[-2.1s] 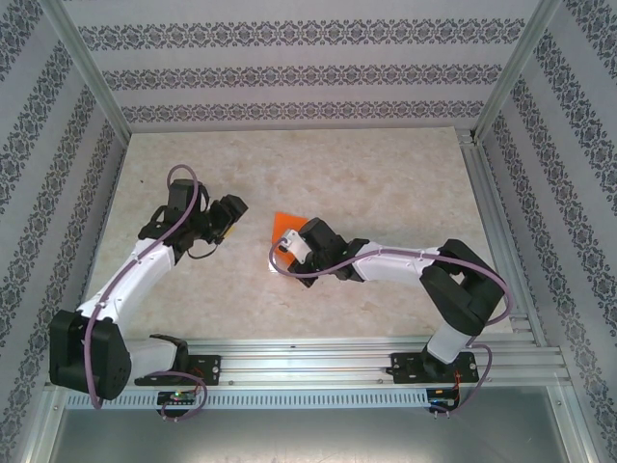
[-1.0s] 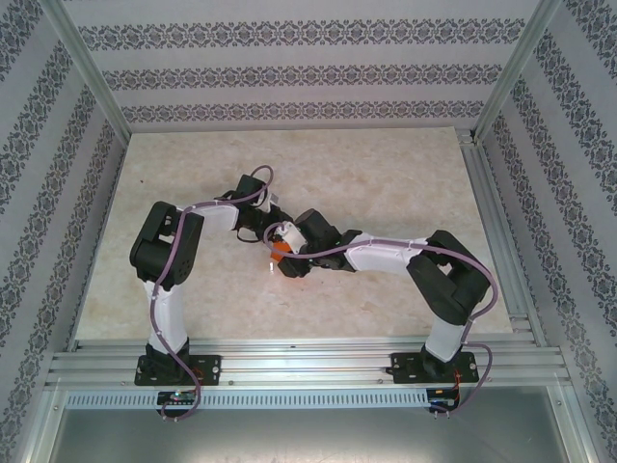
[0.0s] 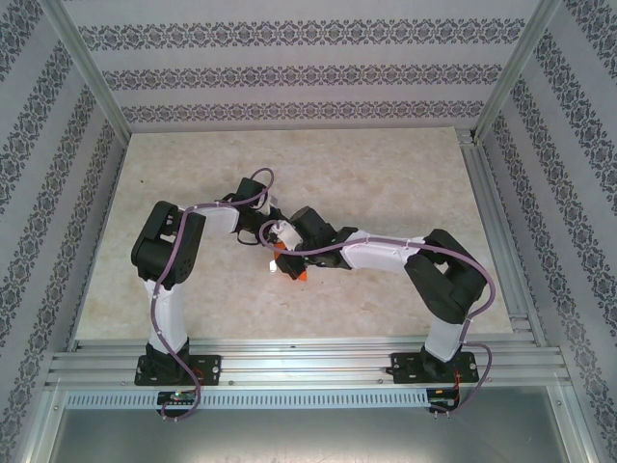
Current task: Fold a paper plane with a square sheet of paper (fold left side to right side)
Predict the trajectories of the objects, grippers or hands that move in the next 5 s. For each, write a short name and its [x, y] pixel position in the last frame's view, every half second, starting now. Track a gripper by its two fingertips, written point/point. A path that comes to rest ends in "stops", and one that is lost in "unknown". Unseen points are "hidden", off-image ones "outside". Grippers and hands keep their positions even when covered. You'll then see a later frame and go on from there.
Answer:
robot's left gripper: [291, 236]/[294, 234] [291, 236]/[293, 234] [292, 235]/[294, 234] [292, 235]/[294, 233] [293, 235]/[294, 233] [292, 231]/[296, 227] [277, 214]/[278, 213] [293, 244]/[294, 243] [295, 251]/[296, 250] stops
robot's right gripper: [278, 264]/[278, 264] [290, 252]/[290, 252] [299, 251]/[299, 251] [303, 249]/[303, 249] [304, 250]/[304, 250] [305, 251]/[305, 251] [305, 251]/[305, 251] [304, 252]/[304, 252] [304, 252]/[304, 252] [304, 252]/[304, 252] [306, 241]/[311, 239]

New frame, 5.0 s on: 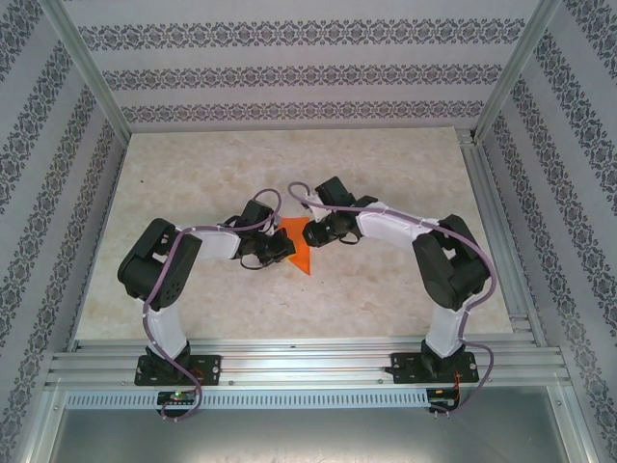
robot's right gripper: [307, 240]/[312, 238] [306, 267]/[306, 267] [294, 262]/[294, 262] [303, 268]/[303, 268] [314, 275]/[314, 275] [301, 273]/[301, 273] [299, 272]/[299, 272] [321, 281]/[321, 281] [302, 263]/[302, 263] [305, 269]/[305, 269] [305, 269]/[305, 269]

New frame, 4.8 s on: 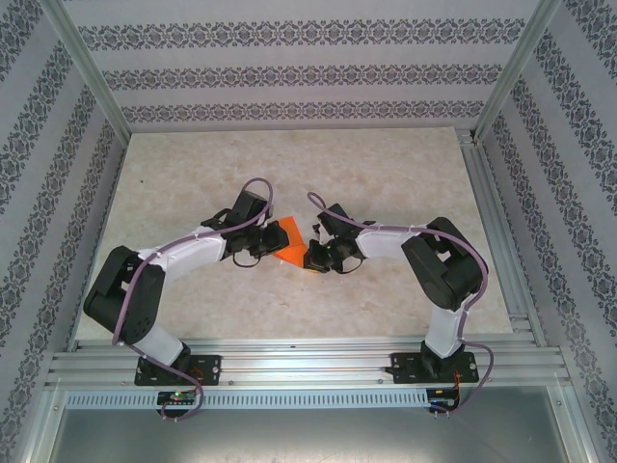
robot's left gripper: [284, 246]/[287, 244] [299, 266]/[299, 266] [298, 266]/[299, 265] [286, 257]/[286, 256] [262, 250]/[263, 250] [242, 242]/[252, 235] [256, 258]/[265, 247] [267, 251]/[274, 243] [271, 252]/[279, 245] stops
robot's right gripper: [305, 269]/[305, 269] [305, 269]/[305, 269] [305, 270]/[305, 270] [305, 270]/[305, 270] [304, 269]/[304, 269] [295, 240]/[303, 240] [300, 249]/[304, 249] [301, 250]/[305, 250] [302, 249]/[306, 249] [303, 248]/[307, 248] [305, 240]/[310, 240]

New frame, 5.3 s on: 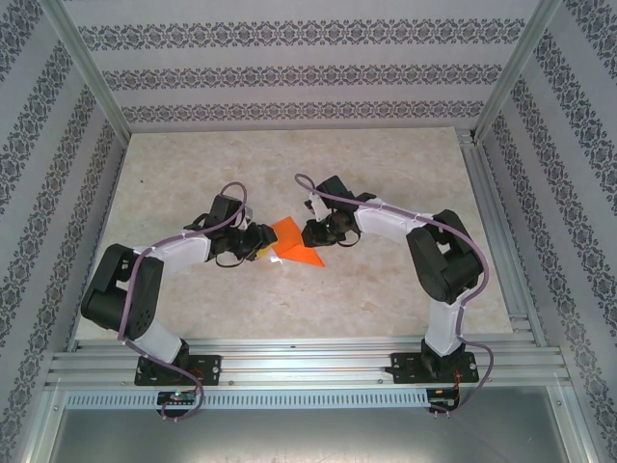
robot's left gripper: [269, 249]/[277, 242] [273, 259]/[283, 250] [278, 260]/[286, 253] [263, 243]/[272, 236] [263, 240]/[270, 234] [266, 237]/[270, 233] [269, 235]/[269, 235] [270, 230]/[271, 229] [270, 230]/[271, 230] [270, 229]/[270, 228] [234, 213]/[246, 202]
robot's right gripper: [305, 243]/[310, 243] [307, 248]/[311, 247] [308, 246]/[312, 246] [308, 246]/[312, 245] [308, 246]/[312, 246] [308, 246]/[312, 246] [309, 240]/[317, 239] [286, 260]/[299, 249] [290, 262]/[303, 248] [298, 253]/[300, 251] [292, 260]/[292, 260]

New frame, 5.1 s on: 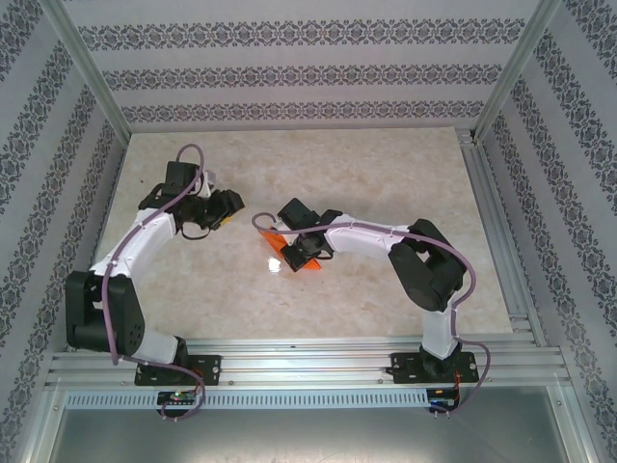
robot's left gripper: [234, 216]/[244, 207] [257, 237]/[261, 234] [283, 247]/[284, 246] stops
robot's right gripper: [291, 260]/[291, 260] [303, 243]/[303, 243] [301, 249]/[301, 249] [298, 251]/[302, 250] [297, 250]/[298, 250] [299, 251]/[300, 251] [299, 249]/[303, 249] [297, 247]/[304, 246] [294, 241]/[302, 241] [294, 234]/[299, 234] [295, 237]/[295, 237]

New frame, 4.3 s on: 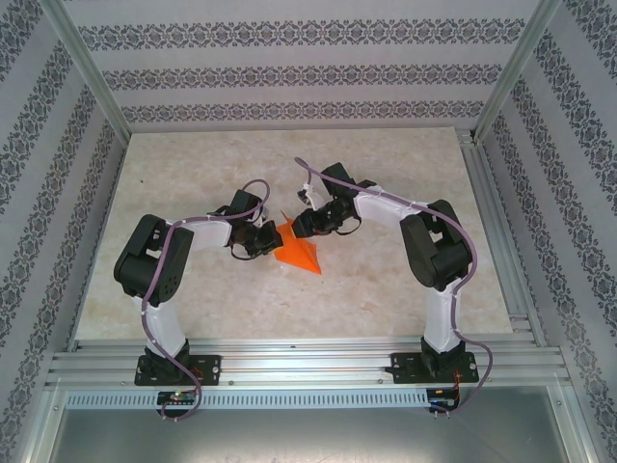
robot's right gripper: [292, 236]/[300, 235] [296, 235]/[296, 235] [295, 241]/[295, 241] [299, 241]/[299, 241] [302, 239]/[302, 239] [303, 241]/[303, 241] [300, 239]/[306, 238] [293, 243]/[305, 239] [290, 250]/[304, 242] [292, 267]/[307, 256] [301, 261]/[304, 258]

